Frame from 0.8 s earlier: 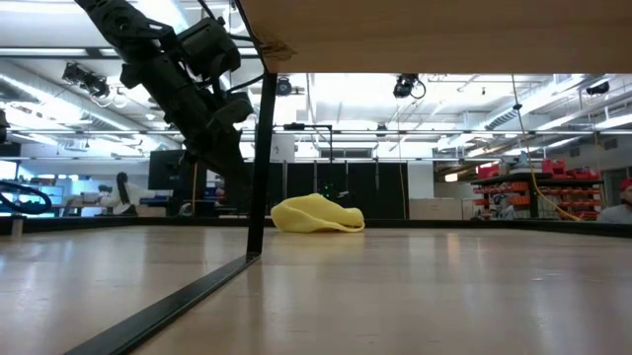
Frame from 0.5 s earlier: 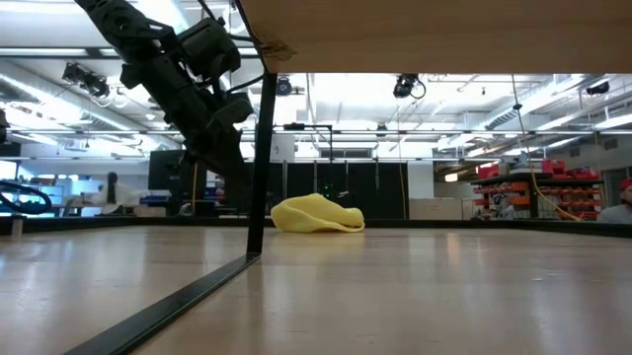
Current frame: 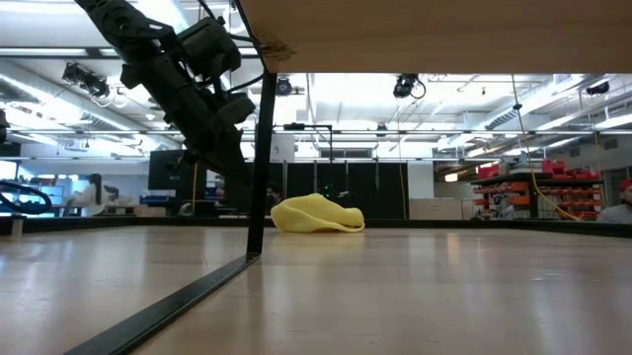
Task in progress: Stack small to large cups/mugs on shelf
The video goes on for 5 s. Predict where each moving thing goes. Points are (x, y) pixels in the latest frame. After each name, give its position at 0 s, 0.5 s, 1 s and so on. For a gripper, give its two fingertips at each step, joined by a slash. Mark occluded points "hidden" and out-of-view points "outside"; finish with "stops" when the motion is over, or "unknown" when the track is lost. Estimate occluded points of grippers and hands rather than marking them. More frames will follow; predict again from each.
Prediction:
robot's left gripper: (249, 184)/(249, 184) (248, 184)/(250, 183) (268, 167)/(269, 166) (276, 151)/(276, 150) (262, 31)/(261, 28) outside (155, 6)/(153, 4) (161, 60)/(159, 57) (167, 89)/(165, 87) stops
robot's right gripper: outside outside outside outside outside outside outside outside (532, 39)/(524, 47) (532, 57)/(524, 65) (532, 57)/(524, 65)

